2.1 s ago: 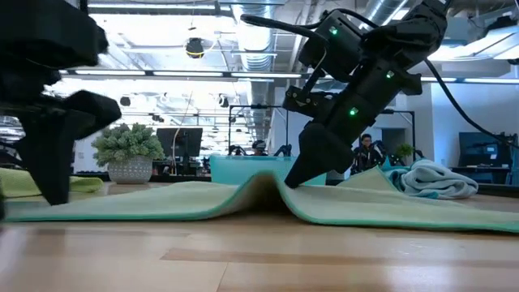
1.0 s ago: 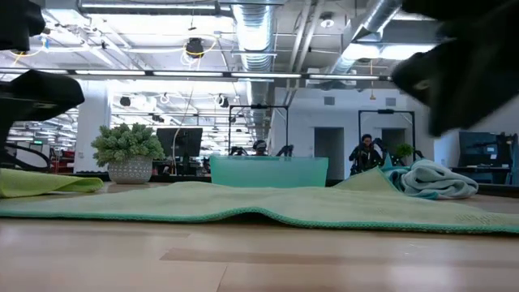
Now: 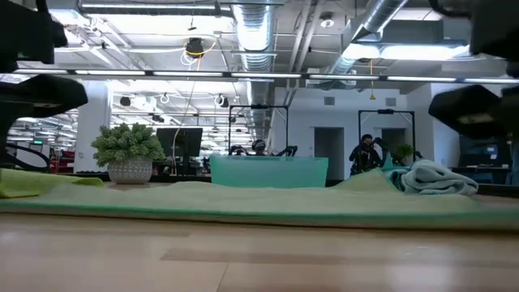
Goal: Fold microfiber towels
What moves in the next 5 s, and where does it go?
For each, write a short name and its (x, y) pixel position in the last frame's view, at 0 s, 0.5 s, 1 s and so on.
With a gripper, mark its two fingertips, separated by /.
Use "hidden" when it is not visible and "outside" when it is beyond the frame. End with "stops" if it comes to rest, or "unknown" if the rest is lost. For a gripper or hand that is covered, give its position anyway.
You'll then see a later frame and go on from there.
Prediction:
pale green microfiber towel: (264, 203) (270, 168) (295, 148) (312, 167) (325, 149) (310, 169) (312, 189) (312, 193) (312, 196) stops
robot's left gripper: outside outside (141, 82)/(141, 82) (158, 139)/(158, 139) (132, 83)/(132, 83) (154, 122)/(154, 122) (181, 145)/(181, 145) (183, 162)/(183, 162) (189, 166)/(189, 167) (182, 152)/(184, 161) (181, 181)/(183, 189)
robot's right gripper: outside outside outside (455, 131)/(454, 131) outside (483, 127)/(482, 127) (461, 152)/(461, 152) (435, 150)/(435, 150) (436, 172)/(436, 172) (440, 173)/(442, 170) (434, 177)/(434, 176)

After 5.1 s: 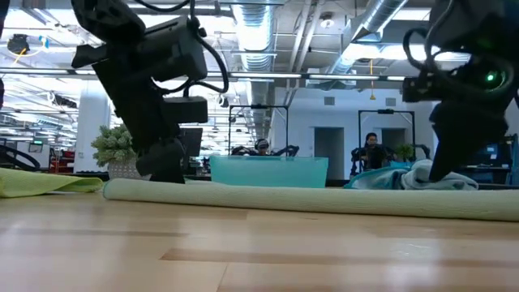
pale green microfiber towel: (312, 198) (312, 198) (317, 198) (337, 203) (348, 207) (362, 213) (345, 222) (343, 228) (346, 229) (339, 227) (314, 221)
robot's left gripper: (180, 180)/(181, 188) (177, 165)/(177, 172) (166, 176)/(164, 187) (188, 173)/(187, 181) (200, 172)/(198, 182) (212, 180)/(210, 187) (225, 167)/(223, 176) (236, 181)/(238, 183) (235, 178)/(235, 179) (221, 191)/(221, 191) (234, 172)/(234, 172)
robot's right gripper: (434, 183)/(434, 182) (427, 174)/(427, 174) (424, 207)/(424, 206) (421, 158)/(420, 158) (438, 212)/(437, 212) (426, 168)/(424, 168) (479, 236)/(472, 236) (355, 221)/(354, 221) (375, 189)/(374, 189) (270, 185)/(270, 185) (238, 143)/(239, 144)

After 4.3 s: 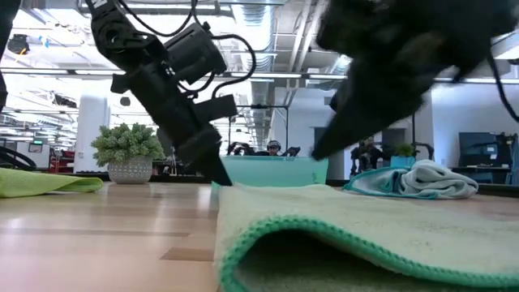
pale green microfiber towel: (349, 230) (324, 223) (299, 217) (279, 212) stops
robot's left gripper: (228, 188)/(228, 188) (230, 175)/(230, 175) (217, 181)/(217, 181) (216, 163)/(216, 163) (227, 169)/(227, 169) (167, 170)/(167, 170) (193, 215)/(193, 215) (177, 202)/(177, 202) (181, 184)/(181, 184) (183, 182)/(183, 182) (180, 189)/(180, 189)
robot's right gripper: (305, 161)/(305, 161) (246, 196)/(246, 196) (267, 182)/(267, 182) (273, 194)/(273, 194) (270, 148)/(270, 148) (378, 130)/(370, 133) (426, 209)/(380, 205) (413, 218)/(400, 216) (406, 160)/(405, 160) (418, 217)/(414, 216) (416, 185)/(414, 185)

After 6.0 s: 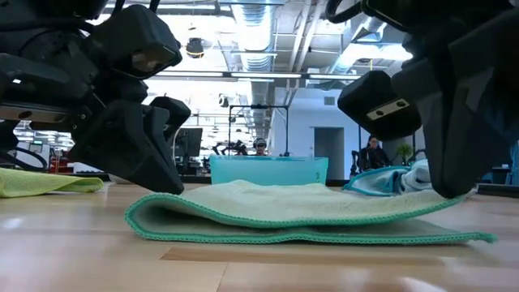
pale green microfiber towel: (289, 211) (289, 211) (289, 212) (292, 212) (295, 213) (294, 213) (288, 216) (284, 222) (281, 223) (278, 224) (276, 225)
robot's left gripper: (180, 195)/(180, 195) (190, 178)/(190, 178) (165, 218)/(165, 218) (167, 185)/(167, 185) (121, 233)/(121, 233) (157, 222)/(157, 222) (180, 176)/(180, 176) (125, 193)/(125, 193) (145, 227)/(145, 227) (169, 136)/(169, 136) (198, 189)/(198, 189)
robot's right gripper: (465, 186)/(460, 186) outside/(476, 198) (418, 221)/(402, 223) (372, 163)/(366, 165) (332, 213)/(331, 213) (322, 197)/(320, 197) (289, 175)/(289, 175) (312, 186)/(312, 186) (312, 183)/(313, 182) (275, 179)/(276, 179) (287, 141)/(287, 141)

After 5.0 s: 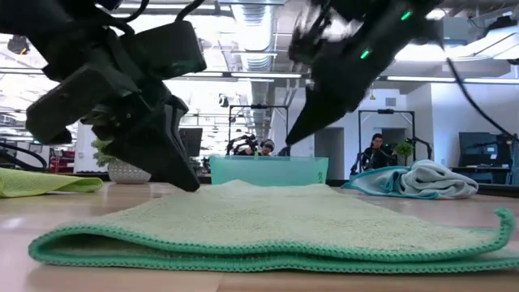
pale green microfiber towel: (276, 225) (276, 225) (276, 225) (277, 218) (281, 183) (291, 142) (299, 112) (272, 165) (275, 176) (273, 178) (270, 177)
robot's left gripper: (198, 189)/(198, 189) (204, 168)/(204, 168) (159, 163)/(159, 163) (128, 160)/(128, 160) (179, 151)/(179, 151) (179, 183)/(179, 183) (171, 182)/(171, 182) (148, 140)/(148, 140) stops
robot's right gripper: (287, 141)/(287, 141) (285, 131)/(274, 140) (199, 221)/(205, 194) (197, 245)/(205, 228) (230, 245)/(230, 243) outside outside (231, 116)/(231, 116) (243, 146)/(243, 146) (237, 144)/(238, 144) (237, 147)/(238, 147)

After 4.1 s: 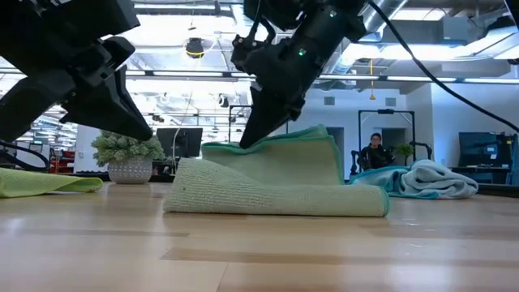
pale green microfiber towel: (276, 178) (273, 178) (271, 178) (276, 185) (278, 188) (278, 195) (279, 195) (281, 197) (279, 197) (272, 198) (265, 200)
robot's left gripper: (151, 136)/(151, 136) (150, 137)/(150, 137) (149, 136)/(149, 136) (152, 134)/(152, 134) (152, 134)/(152, 134) (150, 136)/(150, 136) (197, 148)/(197, 148) (183, 166)/(183, 166) (188, 191)/(188, 191) (157, 206)/(157, 206) (170, 169)/(170, 169)
robot's right gripper: (241, 146)/(242, 146) (238, 144)/(239, 144) (241, 159)/(242, 159) (251, 163)/(252, 162) (260, 147)/(264, 146) (274, 142)/(276, 141) (278, 197)/(279, 196) (234, 146)/(235, 146) (222, 165)/(223, 165) (233, 159)/(234, 159) (184, 175)/(185, 175)

